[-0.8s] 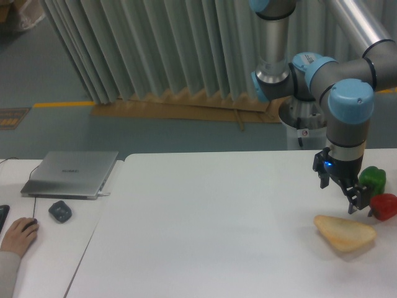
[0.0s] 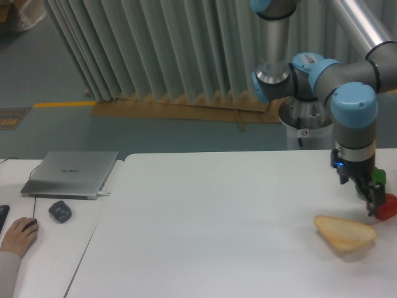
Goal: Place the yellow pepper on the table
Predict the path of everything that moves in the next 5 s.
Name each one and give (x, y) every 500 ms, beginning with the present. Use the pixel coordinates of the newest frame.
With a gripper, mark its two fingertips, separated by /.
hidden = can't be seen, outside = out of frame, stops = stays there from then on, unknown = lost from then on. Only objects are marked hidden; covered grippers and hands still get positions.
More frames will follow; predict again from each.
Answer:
gripper: (369, 206)/(345, 184) (387, 206)/(366, 181) outside outside outside outside outside outside outside outside outside

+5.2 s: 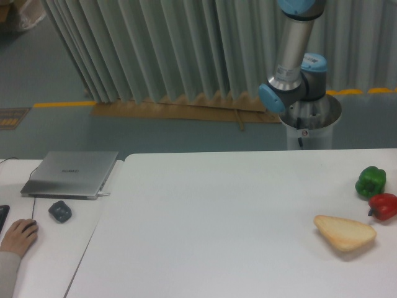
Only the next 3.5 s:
yellow bell pepper: hidden (378, 193) (385, 204) (389, 215) (389, 227) (391, 239) (396, 259) (385, 249)
gripper: outside (390, 197)/(380, 185) outside/(388, 196) outside/(391, 204) outside/(391, 216) outside/(391, 219) outside/(386, 211) (388, 216)/(364, 192)

